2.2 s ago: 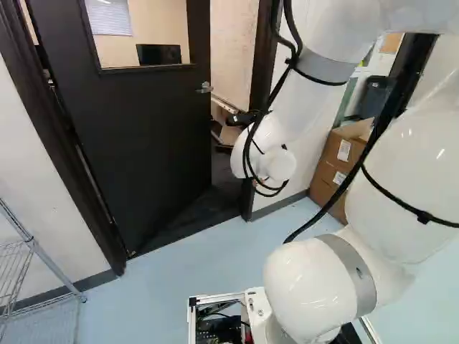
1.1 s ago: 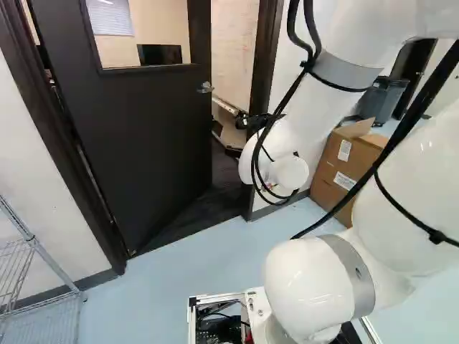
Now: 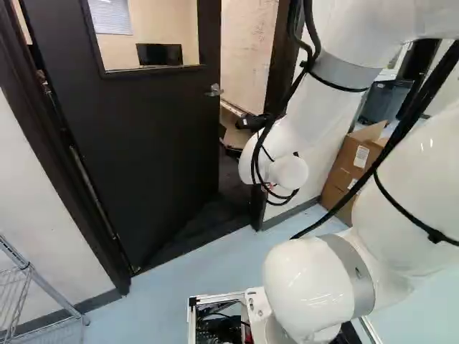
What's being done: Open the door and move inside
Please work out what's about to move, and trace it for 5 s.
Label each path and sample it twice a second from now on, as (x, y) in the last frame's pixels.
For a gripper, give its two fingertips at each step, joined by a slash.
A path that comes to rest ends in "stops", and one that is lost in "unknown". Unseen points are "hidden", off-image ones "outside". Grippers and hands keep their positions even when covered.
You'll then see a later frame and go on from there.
dark door with window and silver handle: (139, 123) (153, 124) (168, 125) (176, 127) (179, 131) (180, 134) stops

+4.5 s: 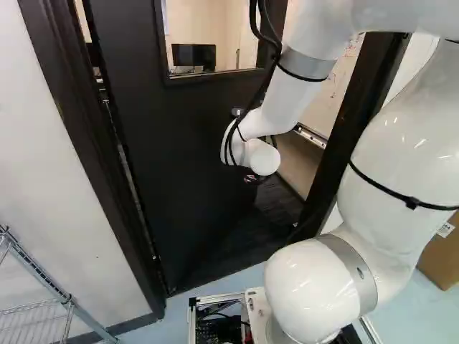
dark door with window and silver handle: (181, 134) (181, 134) (181, 134) (181, 134) (181, 134) (181, 134) (179, 133) (175, 132) (171, 130) (166, 128) (160, 127)
robot's right gripper: (228, 138)/(256, 141) (226, 138)/(254, 143) (224, 138)/(252, 145) (227, 139)/(255, 147) (225, 141)/(253, 149) (220, 142)/(249, 143) (210, 140)/(240, 141) (200, 141)/(230, 140) (191, 141)/(221, 140) (180, 142)/(211, 139) (172, 142)/(202, 138)

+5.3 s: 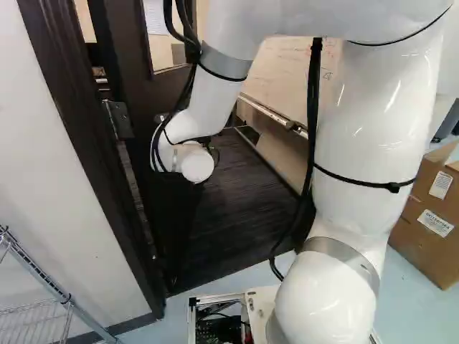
dark door with window and silver handle: (157, 126) (153, 125) (148, 125) (141, 125) (137, 124) stops
robot's right gripper: (168, 142)/(198, 136) (162, 141)/(193, 133) (154, 140)/(185, 130) (147, 140)/(178, 128) (144, 141)/(175, 128) (146, 141)/(177, 127) (161, 137)/(191, 126) (178, 133)/(207, 125) (186, 131)/(214, 124) (193, 132)/(222, 126) (208, 136)/(237, 131)

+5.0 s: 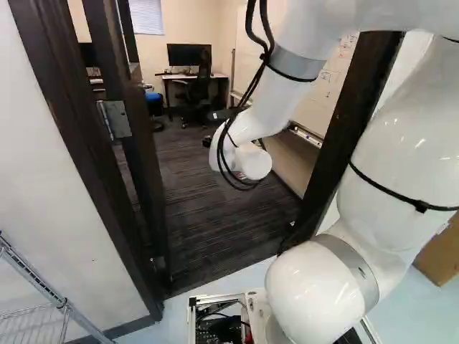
dark door with window and silver handle: (133, 124) (133, 124) (133, 124) (133, 124) (133, 124) (133, 126) (128, 128) (117, 135) (102, 146) (86, 159) (76, 172)
robot's right gripper: (208, 136)/(237, 131) (225, 145)/(255, 142) (235, 153)/(265, 151) (238, 156)/(269, 154) stops

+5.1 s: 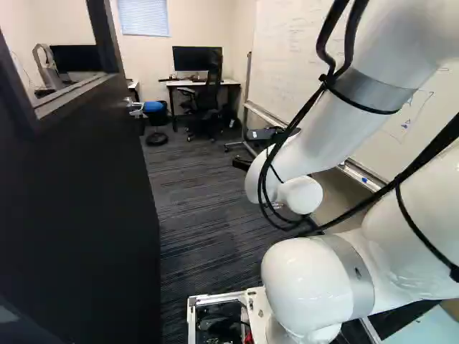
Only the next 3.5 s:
dark door with window and silver handle: (74, 174) (70, 181) (65, 189) (58, 197) (43, 210) (27, 226) (15, 238) (13, 239)

